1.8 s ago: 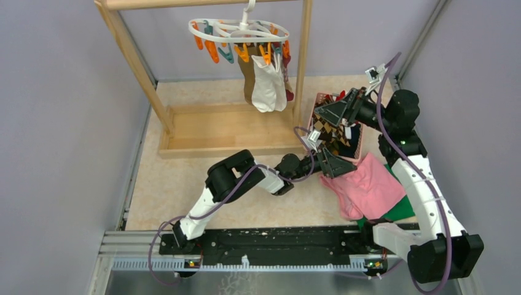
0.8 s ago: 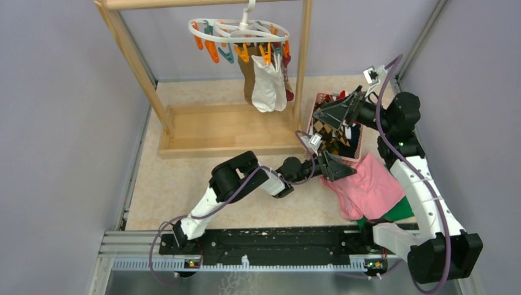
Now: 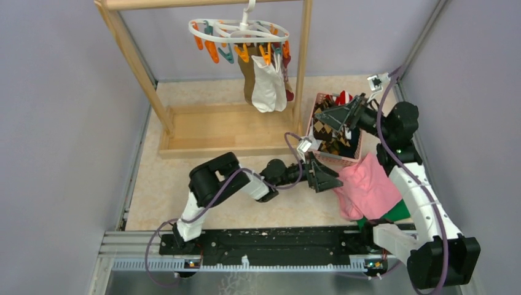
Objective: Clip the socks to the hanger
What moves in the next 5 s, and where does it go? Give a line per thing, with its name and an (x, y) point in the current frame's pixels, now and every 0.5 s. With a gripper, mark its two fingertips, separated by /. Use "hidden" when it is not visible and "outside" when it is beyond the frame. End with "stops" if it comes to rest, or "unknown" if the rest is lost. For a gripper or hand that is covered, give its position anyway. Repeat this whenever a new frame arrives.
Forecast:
red and white striped sock: (343, 106) (343, 106) (343, 106) (343, 106) (344, 102) (345, 97) (346, 92) (314, 131) (281, 172) (272, 180) (269, 180)
robot's left gripper: (339, 175)/(343, 182) (296, 162)/(310, 175) (240, 138)/(259, 147) (235, 144)/(253, 155) (233, 143)/(251, 154) (233, 143)/(251, 154) (244, 145)/(258, 161) (259, 157)/(264, 177) (258, 167)/(264, 191) (264, 170)/(268, 192) (271, 178)/(271, 178)
robot's right gripper: (317, 112)/(325, 109) (332, 104)/(350, 105) (339, 103)/(354, 104) (341, 93)/(353, 94) (344, 102)/(347, 102) (352, 96)/(353, 96) (348, 77)/(349, 77) (311, 115)/(311, 114) (278, 166)/(278, 165) (271, 178)/(271, 177) (272, 173)/(274, 162)

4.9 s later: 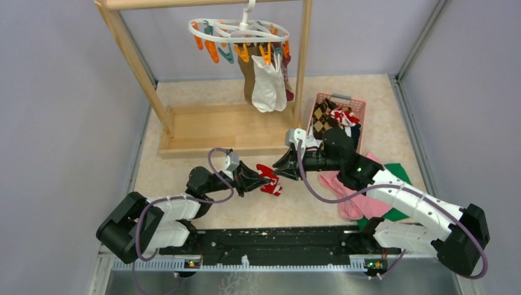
red and white striped sock: (269, 180) (266, 176) (262, 172) (266, 170) (269, 169) (273, 167) stops
robot's left gripper: (271, 179)/(271, 179) (258, 165)/(258, 165) (262, 164)/(262, 164) (262, 162)/(262, 162) (243, 154)/(251, 156) (236, 156)/(249, 178) (253, 164)/(263, 186) (260, 167)/(268, 186) (249, 159)/(261, 175) (259, 168)/(267, 186) (261, 169)/(268, 184)
robot's right gripper: (271, 172)/(272, 166) (277, 185)/(282, 164) (270, 185)/(274, 164) (268, 178)/(268, 177) (268, 182)/(268, 181) (277, 163)/(278, 163) (281, 157)/(281, 157) (275, 159)/(275, 159) (278, 156)/(278, 156) (276, 158)/(276, 158) (275, 159)/(275, 159)

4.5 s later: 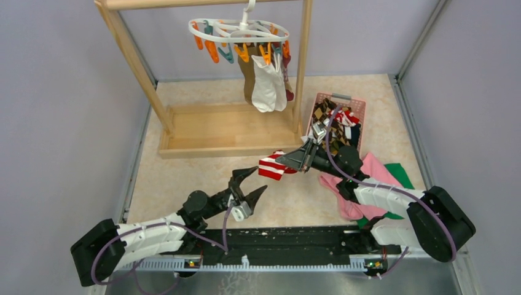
robot's left gripper: (259, 168)/(267, 186) (260, 169)/(268, 183) (259, 167)/(266, 180) (262, 171)/(265, 177) (263, 173)/(263, 173) (243, 161)/(261, 179) (254, 166)/(266, 176) (265, 173)/(269, 178) (266, 171)/(266, 171) (259, 167)/(259, 167) (259, 168)/(259, 168)
robot's right gripper: (276, 158)/(276, 158) (275, 159)/(275, 160) (275, 159)/(275, 159) (274, 160)/(274, 160) (274, 160)/(274, 160) (276, 162)/(276, 162) (277, 160)/(277, 160) (275, 161)/(275, 161) (275, 162)/(275, 162) (281, 159)/(287, 154) (277, 181)/(284, 160)

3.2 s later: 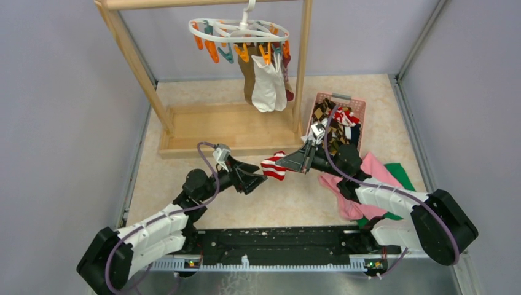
robot's left gripper: (259, 168)/(267, 176) (269, 174)/(269, 174) (262, 168)/(262, 168) (258, 167)/(258, 167) (260, 168)/(260, 168) (261, 169)/(261, 169) (261, 169)/(261, 169) (247, 163)/(254, 177) (254, 170)/(259, 191) (259, 160)/(263, 177) (264, 162)/(265, 166)
robot's right gripper: (276, 161)/(276, 161) (275, 161)/(275, 161) (276, 161)/(278, 160) (288, 164)/(296, 149) (274, 186)/(280, 164) (270, 182)/(272, 169) (269, 172)/(269, 172) (277, 182)/(277, 181) (277, 179)/(277, 178) (270, 163)/(271, 162) (268, 162)/(269, 161)

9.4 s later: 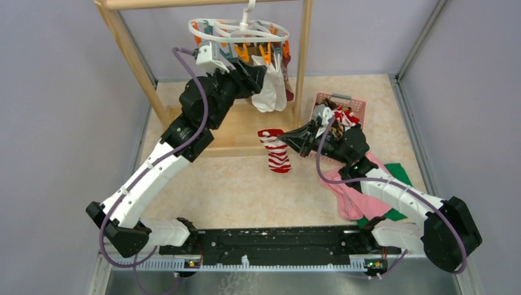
red and white striped sock: (276, 151) (276, 149) (278, 149) (278, 149) (278, 148) (279, 148) (279, 148) (272, 129) (263, 112) (257, 105) (252, 99)
robot's left gripper: (247, 69)/(263, 66) (236, 66)/(254, 61) (238, 60)/(254, 55) (236, 57)/(250, 52) (237, 54)/(251, 49) (231, 49)/(245, 43) (234, 46)/(240, 44) (236, 45)/(241, 43) (239, 47)/(243, 46) stops
robot's right gripper: (278, 135)/(279, 134) (280, 133)/(280, 133) (281, 132)/(282, 131) (283, 132)/(283, 132) (283, 132)/(283, 131) (283, 132)/(283, 132) (284, 132)/(284, 131) (283, 130)/(283, 129) (267, 95)/(267, 94) (251, 84)/(251, 84) (252, 78)/(252, 77)

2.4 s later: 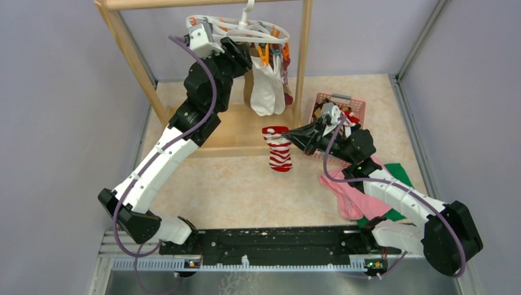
red and white striped sock: (278, 148) (279, 148) (273, 133) (266, 114) (258, 106) (253, 100) (252, 98) (252, 96) (252, 93) (252, 89) (253, 97)
robot's left gripper: (231, 49)/(246, 43) (233, 47)/(241, 44) (236, 45)/(240, 43) (239, 47)/(243, 45) stops
robot's right gripper: (283, 132)/(283, 132) (283, 132)/(284, 131) (284, 132)/(284, 131) (270, 97)/(270, 96) (252, 87)/(253, 86) (252, 78)/(252, 77) (251, 76)/(251, 76) (251, 74)/(251, 73) (251, 69)/(251, 69) (250, 66)/(250, 66) (250, 73)/(251, 73)

